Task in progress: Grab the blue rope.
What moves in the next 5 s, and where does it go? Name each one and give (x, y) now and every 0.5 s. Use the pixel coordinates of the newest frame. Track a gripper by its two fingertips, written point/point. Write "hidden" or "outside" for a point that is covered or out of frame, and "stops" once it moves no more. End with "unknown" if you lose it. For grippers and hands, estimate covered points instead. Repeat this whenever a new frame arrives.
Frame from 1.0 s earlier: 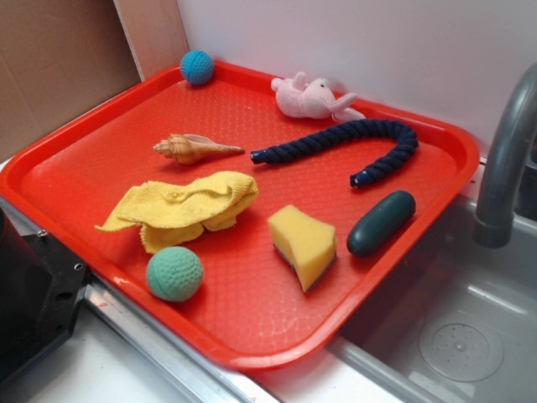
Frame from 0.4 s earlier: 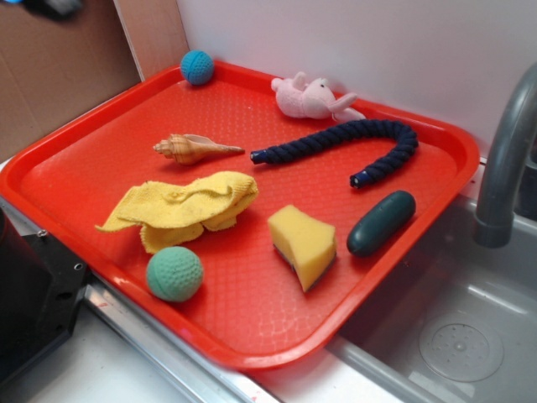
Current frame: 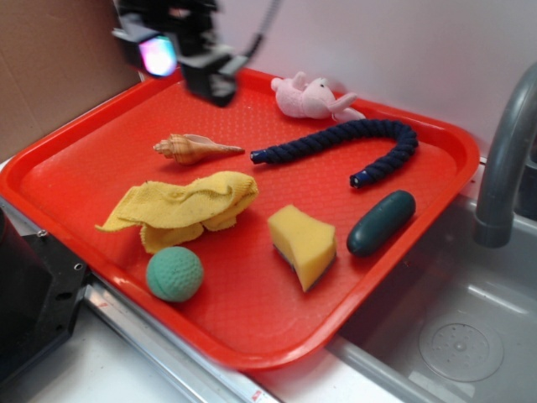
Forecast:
dark blue rope: (349, 146) (349, 146) (349, 146) (349, 146) (349, 146) (349, 146) (347, 147) (344, 147) (341, 148) (272, 76) (175, 35)
robot's right gripper: (168, 75)/(218, 94) (291, 101)/(344, 118) (302, 104)/(347, 125) (302, 103)/(348, 124) (320, 103)/(364, 124) (360, 137)/(404, 161) (378, 159)/(421, 184) (385, 161)/(409, 175) (381, 164)/(400, 176) (286, 48)/(314, 55) outside

